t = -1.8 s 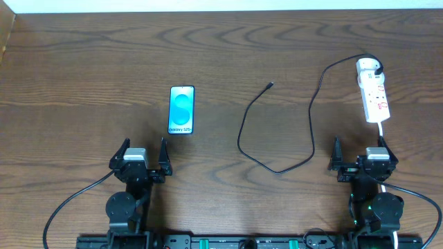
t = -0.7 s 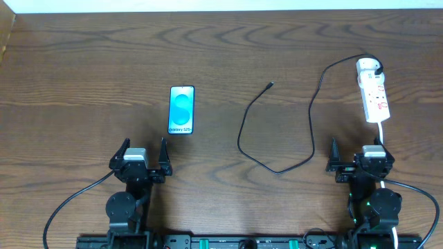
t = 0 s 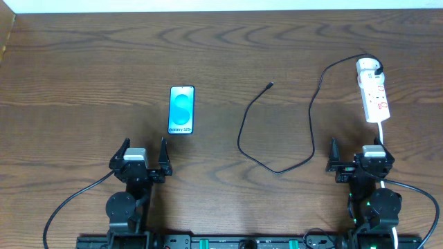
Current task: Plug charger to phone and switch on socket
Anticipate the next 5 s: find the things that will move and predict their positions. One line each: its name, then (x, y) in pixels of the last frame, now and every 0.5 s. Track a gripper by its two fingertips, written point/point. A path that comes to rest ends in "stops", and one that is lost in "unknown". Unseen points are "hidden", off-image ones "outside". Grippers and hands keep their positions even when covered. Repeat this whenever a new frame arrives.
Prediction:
robot's left gripper: (131, 139)/(164, 140) (130, 137)/(163, 139) (130, 137)/(163, 139) (128, 135)/(162, 137) (130, 112)/(165, 116) (135, 96)/(169, 101) (132, 83)/(167, 88) (142, 77)/(175, 82) (156, 87)/(186, 89) (162, 99)/(189, 98) (168, 109)/(194, 107)
robot's right gripper: (334, 139)/(374, 139) (334, 139)/(374, 139) (335, 139)/(374, 138) (336, 138)/(376, 137) (342, 136)/(386, 135) (347, 130)/(393, 129) (338, 117)/(382, 109) (319, 106)/(355, 97) (307, 107)/(339, 98) stops

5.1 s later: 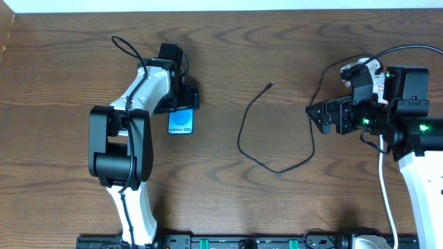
blue-screen smartphone: (181, 109) (181, 109) (182, 110) (183, 112) (182, 106) (184, 99) (193, 90) (198, 85) (203, 82) (206, 80) (211, 83)
robot's left gripper: (168, 109)/(194, 106) (168, 108)/(194, 106) (170, 109)/(195, 107) (173, 109)/(194, 108) (173, 104)/(194, 100) (175, 95)/(194, 83) (188, 93)/(199, 73) (202, 91)/(205, 66) (205, 91)/(206, 65) (205, 91)/(206, 65) (210, 94)/(212, 68)
robot's right gripper: (308, 110)/(338, 101) (308, 110)/(338, 102) (308, 111)/(338, 102) (307, 111)/(339, 102) (308, 103)/(339, 96) (299, 84)/(326, 85) (281, 87)/(306, 89) (279, 88)/(304, 90) (275, 89)/(300, 90) (270, 87)/(295, 87) (250, 75)/(271, 73)

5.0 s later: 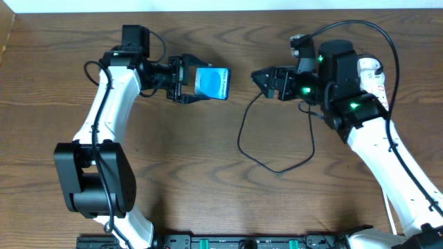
blue-screen smartphone: (210, 83) (213, 85) (216, 85) (221, 81) (238, 64) (231, 51) (228, 43) (227, 42) (221, 41) (196, 37) (180, 43)
robot's left gripper: (209, 94)/(212, 68) (213, 96)/(217, 70) (213, 96)/(216, 71) (212, 95)/(216, 69) (211, 79)/(219, 62) (211, 52)/(217, 36) (215, 39)/(218, 21) (225, 35)/(226, 30) (225, 33)/(225, 32) (194, 26)/(195, 25) (175, 36)/(175, 35)
robot's right gripper: (252, 75)/(273, 74) (221, 82)/(236, 82) (213, 85)/(217, 85) (218, 83)/(218, 83) (240, 58)/(240, 58) (231, 48)/(231, 48) (232, 42)/(232, 42) (229, 41)/(229, 41) (229, 37)/(228, 45) (241, 37)/(250, 63) (259, 91)/(276, 102)

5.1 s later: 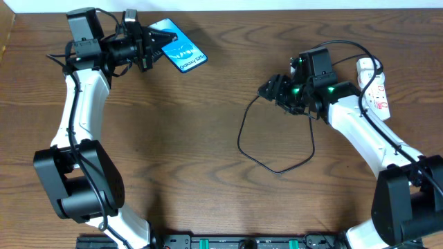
black charger cable: (305, 114) (305, 114) (305, 114) (305, 114) (303, 114) (301, 115) (296, 116) (285, 116) (283, 115) stops
robot's right gripper: (260, 90)/(275, 99) (257, 83)/(267, 91) (258, 87)/(268, 95) (257, 87)/(260, 89) (251, 82)/(251, 82) (246, 94)/(246, 94) (222, 102)/(222, 102) (207, 101)/(207, 101) (203, 101)/(203, 101) stops

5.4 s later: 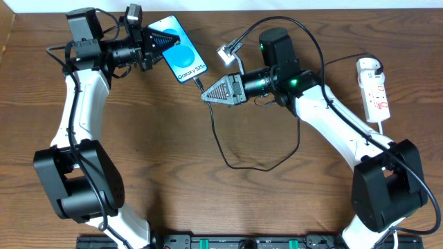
blue-screen smartphone: (177, 49) (178, 49) (178, 48) (181, 49) (184, 49) (184, 49) (180, 50) (191, 70) (200, 96) (200, 108) (199, 112)
black charger cable: (281, 114) (281, 114) (281, 114) (281, 114) (281, 114) (280, 115) (278, 115) (283, 123) (285, 134) (285, 138) (285, 140)
robot's left gripper: (179, 40)/(179, 40) (177, 40)/(177, 39) (180, 40)/(180, 39) (181, 40)/(181, 40) (188, 41)/(188, 40) (191, 42)/(191, 41) (178, 42)/(178, 41) (198, 62)/(198, 61) (200, 91)/(201, 91) (204, 103)/(205, 103) (202, 106)/(203, 106)
robot's right gripper: (203, 98)/(203, 98) (202, 95)/(202, 95) (202, 94)/(202, 94) (202, 93)/(202, 93) (202, 96)/(202, 96) (203, 97)/(203, 97) (222, 78)/(226, 79) (247, 85)/(261, 87) (260, 94)/(278, 94) (264, 97)/(283, 97) (266, 99)/(285, 98)

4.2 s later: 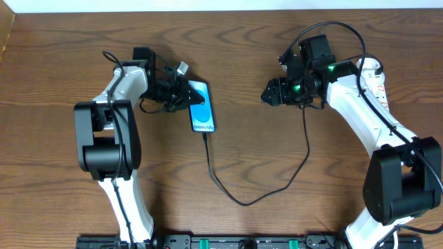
blue-screen smartphone: (200, 106) (199, 109) (199, 113) (198, 115) stops
robot's left gripper: (203, 101)/(203, 101) (203, 105)/(204, 105) (202, 109)/(203, 108) (196, 112)/(207, 106) (180, 109)/(196, 103) (159, 108)/(179, 104) (132, 63)/(162, 60) (129, 66)/(164, 63) stops
robot's right gripper: (263, 97)/(281, 97) (265, 98)/(283, 98) (267, 99)/(286, 99) (267, 99)/(287, 99) (267, 99)/(287, 99) (270, 97)/(287, 96) (339, 81)/(339, 81) (395, 76)/(395, 76) (398, 81)/(398, 81) (392, 84)/(392, 84) (387, 85)/(387, 85)

